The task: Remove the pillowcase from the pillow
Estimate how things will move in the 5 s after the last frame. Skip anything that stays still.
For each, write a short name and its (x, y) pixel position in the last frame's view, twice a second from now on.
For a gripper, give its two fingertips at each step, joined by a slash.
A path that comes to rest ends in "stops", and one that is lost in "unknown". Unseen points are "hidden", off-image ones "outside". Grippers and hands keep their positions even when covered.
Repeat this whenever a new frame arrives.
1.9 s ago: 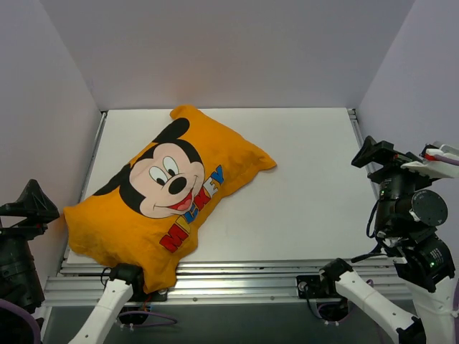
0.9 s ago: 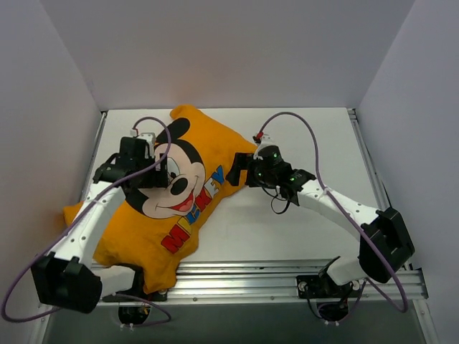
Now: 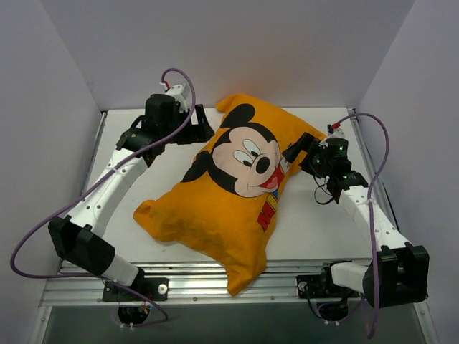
orange Mickey Mouse pillowcase: (231, 186) (234, 192) (274, 177) (276, 176) (235, 184) (219, 194) (205, 215) (203, 220) (221, 197) (229, 179) (253, 171)
robot's left gripper: (191, 135)/(214, 133) (197, 178)/(216, 173) (210, 181)/(229, 175) (231, 176)/(249, 169) (181, 199)/(198, 189) (149, 202)/(167, 191) (143, 197)/(166, 187) (143, 153)/(166, 144) (154, 173)/(174, 163) (146, 173)/(168, 164) (172, 184)/(192, 175)
robot's right gripper: (282, 153)/(301, 163) (263, 164)/(277, 175) (268, 154)/(268, 154) (259, 132)/(260, 132) (199, 166)/(200, 166) (167, 184)/(180, 177) (187, 194)/(205, 183) (203, 220)/(221, 206) (237, 168)/(255, 166) (221, 152)/(242, 147) (247, 169)/(266, 169)

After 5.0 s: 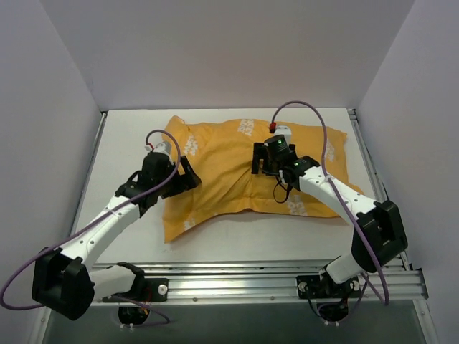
orange Mickey Mouse pillowcase: (255, 171) (264, 168) (267, 167) (270, 165) (270, 168) (270, 170) (270, 170) (271, 170) (276, 171) (278, 170) (280, 169)
white pillow: hidden hidden hidden (267, 164) (265, 166) (264, 168) (264, 168) (264, 168) (271, 169) (274, 168) (276, 167)
robot's left gripper: (179, 187)/(200, 180) (166, 174)/(188, 165) (180, 170)/(199, 161) (192, 171)/(192, 171) (185, 178)/(186, 178) (185, 144)/(203, 140) (191, 151)/(201, 150) (169, 170)/(173, 168) (190, 173)/(191, 172) (194, 173)/(195, 173) (195, 174)/(197, 173)
robot's right gripper: (255, 166)/(275, 167) (229, 143)/(252, 140) (209, 149)/(228, 145) (238, 150)/(239, 150) (250, 156)/(250, 156) (237, 161)/(237, 161) (238, 164)/(238, 164) (244, 163)/(244, 163) (223, 162)/(235, 159) (195, 158)/(210, 152) (200, 171)/(223, 163)

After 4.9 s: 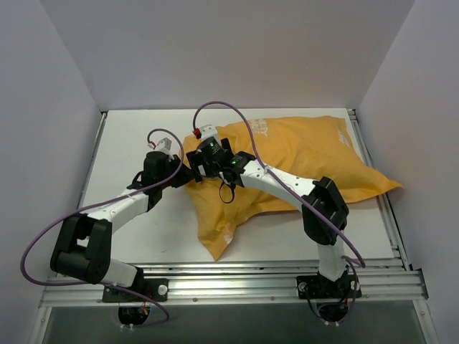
orange Mickey Mouse pillowcase: (280, 169) (283, 167) (286, 166) (287, 172) (288, 175) (290, 176) (293, 176) (289, 174) (286, 171) (286, 170) (288, 166)
white pillow: (275, 168) (278, 165) (281, 164) (281, 170) (281, 172) (283, 173) (284, 173) (280, 171) (278, 169) (278, 167) (277, 163)
robot's left gripper: (195, 174)/(196, 173) (196, 176)/(197, 175) (192, 171)/(192, 171) (193, 164)/(194, 164) (192, 153)/(192, 153) (196, 166)/(196, 166) (207, 174)/(207, 174) (188, 169)/(201, 165) (194, 184)/(210, 177) (210, 183)/(211, 183) (200, 194)/(200, 194)
robot's right gripper: (198, 172)/(220, 163) (209, 168)/(228, 163) (224, 165)/(224, 164) (225, 169)/(226, 169) (224, 178)/(225, 178) (228, 175)/(229, 175) (229, 173)/(230, 173) (219, 156)/(220, 156) (212, 161)/(213, 161) (213, 159)/(213, 159) (217, 144)/(218, 144)

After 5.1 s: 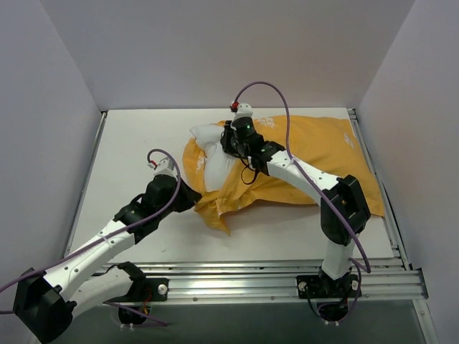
orange Mickey Mouse pillowcase: (288, 165) (291, 162) (291, 160) (290, 165) (285, 168) (285, 165) (285, 158) (281, 160) (280, 163) (267, 161) (199, 158)
white pillow: (277, 162) (278, 158) (277, 156) (275, 163) (271, 167) (267, 165) (259, 158) (244, 167) (247, 188) (250, 193) (242, 180)
robot's left gripper: (200, 196)/(200, 196) (201, 201)/(201, 201) (203, 201)/(210, 198) (194, 193)/(212, 191) (192, 191)/(211, 186) (208, 188)/(218, 184) (196, 163)/(196, 163) (178, 170)/(179, 170) (187, 206)/(204, 210) (205, 189)/(222, 192) (212, 205)/(229, 208)
robot's right gripper: (222, 140)/(223, 140) (222, 129)/(223, 129) (220, 125)/(221, 125) (212, 135)/(218, 134) (217, 145)/(239, 142) (230, 174)/(249, 171) (265, 159)/(265, 159) (281, 158)/(281, 158) (280, 159)/(299, 166) (274, 161)/(293, 167) (226, 141)/(245, 141)

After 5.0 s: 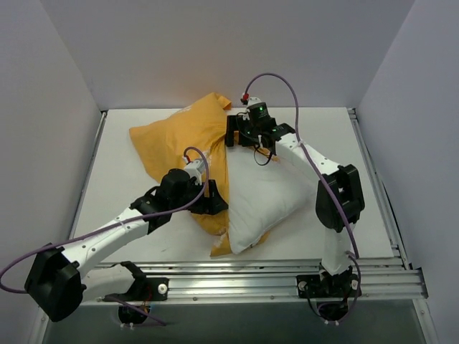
orange Mickey Mouse pillowcase: (195, 158) (201, 154) (201, 154) (201, 154) (201, 153) (204, 150) (206, 151) (205, 156) (204, 161) (204, 160) (204, 156)
white pillow: (241, 179) (238, 171) (239, 171) (240, 170) (240, 166) (242, 162) (243, 171) (244, 186) (249, 199) (246, 200) (243, 201)
robot's left gripper: (211, 204)/(228, 206) (223, 178)/(240, 178) (222, 189)/(239, 192) (226, 196)/(243, 201) (234, 200)/(235, 200) (201, 177)/(201, 177) (186, 173)/(186, 173) (173, 167)/(195, 166) (228, 131)/(246, 143) (247, 144)/(251, 148) (236, 136)/(236, 136)
robot's right gripper: (226, 141)/(245, 140) (241, 151)/(266, 146) (255, 194)/(280, 191) (262, 192)/(262, 192) (264, 189)/(264, 189) (290, 157)/(290, 157) (287, 163)/(287, 163) (259, 193)/(273, 188) (263, 167)/(283, 167) (259, 164)/(276, 168) (247, 177)/(247, 177)

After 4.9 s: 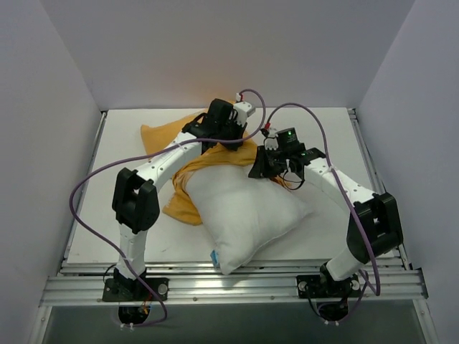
orange Mickey Mouse pillowcase: (204, 156) (204, 154) (199, 155) (188, 161) (183, 162) (182, 160) (180, 155) (180, 151) stops
white pillow: (239, 203) (256, 195) (252, 195) (244, 195) (242, 192) (244, 189) (247, 179) (241, 171) (237, 168) stops
robot's left gripper: (242, 143)/(242, 143) (212, 123)/(212, 123) (197, 116)/(197, 116) (172, 127)/(192, 125) (151, 173)/(174, 169) (145, 197)/(165, 187) (151, 199)/(170, 190) (168, 188)/(188, 185) (177, 174)/(196, 174) (191, 169)/(196, 169) (167, 142)/(168, 141)
robot's right gripper: (249, 177)/(250, 177) (258, 169)/(258, 169) (269, 159)/(269, 159) (260, 156)/(261, 156) (210, 200)/(230, 180) (209, 218)/(222, 197) (224, 196)/(224, 196) (221, 174)/(221, 174) (220, 170)/(220, 170) (219, 169)/(219, 168) (241, 152)/(241, 151)

